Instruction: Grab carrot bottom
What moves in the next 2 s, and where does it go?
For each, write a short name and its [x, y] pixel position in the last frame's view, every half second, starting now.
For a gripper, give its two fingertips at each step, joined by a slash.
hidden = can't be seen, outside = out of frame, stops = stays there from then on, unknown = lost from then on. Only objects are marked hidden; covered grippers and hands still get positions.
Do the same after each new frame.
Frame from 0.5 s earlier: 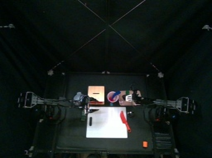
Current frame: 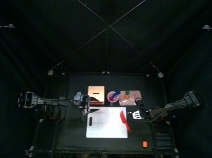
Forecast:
white slotted spatula: [141, 115] [143, 126] [146, 137] [147, 140] [146, 140]
right gripper: [141, 116]/[140, 113] [143, 127]/[142, 124] [146, 138]/[145, 135] [147, 142]/[145, 139] [146, 142]/[144, 139]

